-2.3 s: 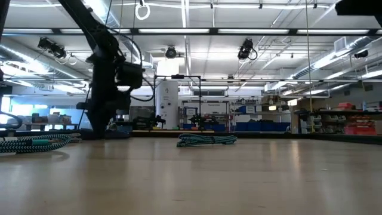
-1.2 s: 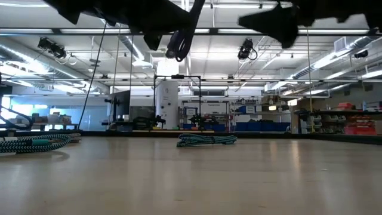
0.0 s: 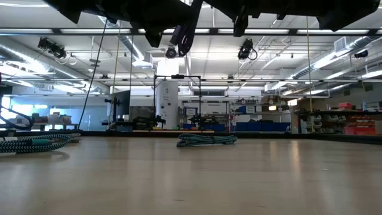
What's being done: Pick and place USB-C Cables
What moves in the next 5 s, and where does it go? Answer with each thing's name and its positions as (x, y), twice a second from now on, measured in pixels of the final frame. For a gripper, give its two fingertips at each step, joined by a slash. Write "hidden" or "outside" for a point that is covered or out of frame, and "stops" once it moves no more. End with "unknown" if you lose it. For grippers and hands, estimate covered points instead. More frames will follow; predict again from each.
black cable bundle: (189, 21) (241, 8) hidden hidden hidden hidden hidden hidden hidden hidden hidden
robot's left gripper: (196, 17)/(196, 15) (184, 54)/(183, 45) (174, 73)/(173, 64) (175, 73)/(174, 66) (175, 73)/(174, 66) (175, 73)/(174, 66) (175, 73)/(174, 66) (175, 73)/(175, 66) (179, 66)/(179, 59) (106, 111)/(111, 113) (26, 138)/(36, 148)
robot's right gripper: outside outside outside outside outside outside outside outside outside (264, 44)/(265, 55) (264, 40)/(264, 50)

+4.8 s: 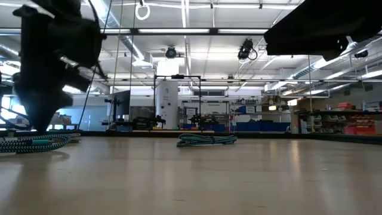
gray braided cable bundle: (44, 138) (46, 138) (47, 138) (97, 117) (164, 26) (174, 26) (187, 21) (195, 18) hidden hidden hidden
robot's left gripper: (37, 123)/(43, 132) (38, 118)/(49, 126) (49, 140)/(59, 142) (89, 134)/(90, 134) (180, 1)/outside (187, 9)/(186, 6) (188, 6)/(187, 2) (185, 42)/(181, 24) (185, 42)/(181, 25) (184, 46)/(180, 30) (183, 46)/(180, 30)
robot's right gripper: (264, 41)/(265, 52) (264, 39)/(264, 48) (264, 34)/(264, 45) outside (307, 27)/(301, 46) outside/(201, 7) outside outside outside outside outside

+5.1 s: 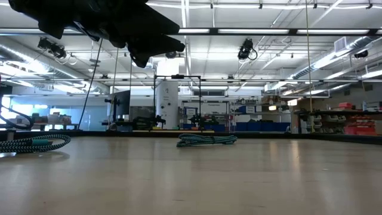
teal braided cable bundle: (26, 144) (26, 144) (26, 144) (26, 144) (26, 144) (26, 144) (35, 143) (158, 72) (185, 15) (191, 2) (193, 3)
robot's left gripper: (183, 46)/(180, 31) (183, 45)/(180, 31) (184, 43)/(181, 28) (164, 79)/(163, 69) (6, 111)/(1, 107) (0, 138)/(5, 133) (24, 153)/(24, 153) (174, 66)/(175, 64) outside outside outside
robot's right gripper: outside outside outside outside (256, 34)/(257, 46) (254, 29)/(254, 41) outside/(283, 0) (339, 16)/(323, 34) outside/(241, 26) outside outside

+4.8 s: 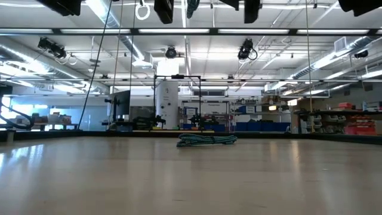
robot's left gripper: outside outside (204, 19)/outside (202, 24)/(199, 7) (202, 24)/(199, 8) (202, 24)/(199, 8) (202, 23)/(199, 7) (202, 22)/(200, 6) (205, 18)/(204, 2) (197, 61)/(203, 53) (201, 129)/(211, 127)
robot's right gripper: outside outside outside outside outside outside outside outside outside outside/(299, 2) outside

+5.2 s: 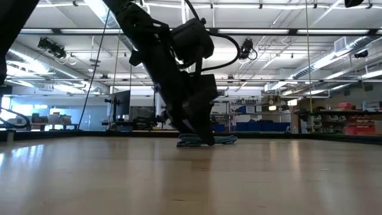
teal braided cable bundle: (207, 140) (214, 130) (222, 120) (206, 84) (173, 29) (172, 25) (207, 28) (255, 31) hidden hidden hidden
robot's left gripper: (200, 141)/(212, 142) (196, 141)/(197, 142) (217, 121)/(218, 121) (212, 84)/(213, 84) (179, 31)/(178, 28) (182, 24)/(180, 22) (183, 36)/(181, 29) (175, 83)/(172, 71) (176, 83)/(175, 73) stops
robot's right gripper: outside outside outside/(290, 15) (299, 9)/(294, 28) (241, 44)/(245, 62) outside/(201, 12) outside/(191, 0) outside outside outside outside

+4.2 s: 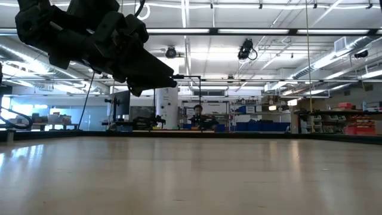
robot's left gripper: (176, 83)/(175, 73) (176, 83)/(175, 73) (176, 82)/(175, 73) (179, 77)/(178, 67) (178, 78)/(177, 68) (182, 72)/(182, 62) (140, 68)/(139, 60) (124, 49)/(123, 45) (111, 56)/(111, 56) (105, 59)/(105, 59) (104, 56)/(104, 56)
robot's right gripper: outside outside outside (285, 31)/(284, 39) (306, 11)/(305, 12) (306, 40)/(306, 40) (299, 55)/(298, 56) (299, 54)/(298, 55) (299, 54)/(298, 55) (297, 42)/(296, 44) (295, 52)/(294, 53)

